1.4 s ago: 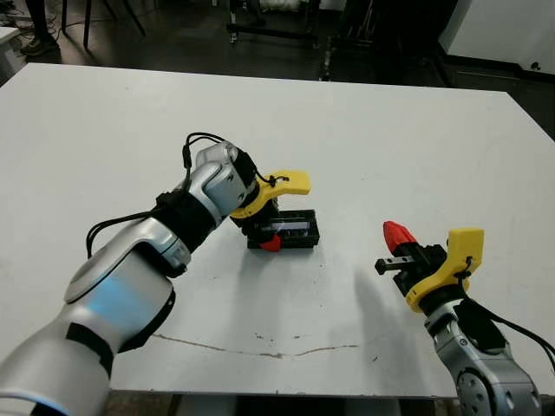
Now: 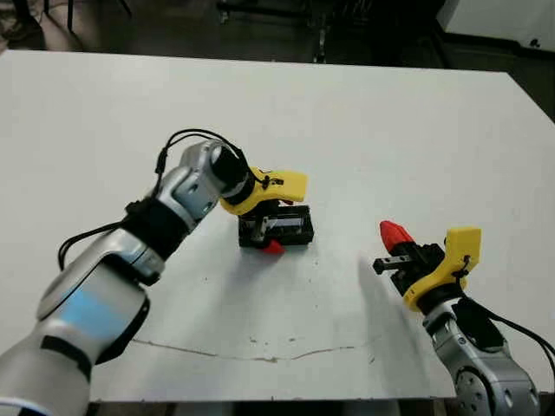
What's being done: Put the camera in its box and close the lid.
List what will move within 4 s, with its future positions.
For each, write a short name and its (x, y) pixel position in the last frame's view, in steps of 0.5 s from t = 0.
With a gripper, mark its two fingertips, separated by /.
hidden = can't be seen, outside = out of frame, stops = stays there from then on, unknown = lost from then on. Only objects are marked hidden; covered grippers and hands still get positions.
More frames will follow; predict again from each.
left gripper: (284, 252)/(291, 205) (244, 261)/(250, 212) (205, 248)/(203, 201) (212, 232)/(206, 196) (251, 222)/(248, 201) (290, 212)/(289, 205) (281, 203)/(281, 199) (261, 194)/(260, 191) (245, 187)/(244, 184)

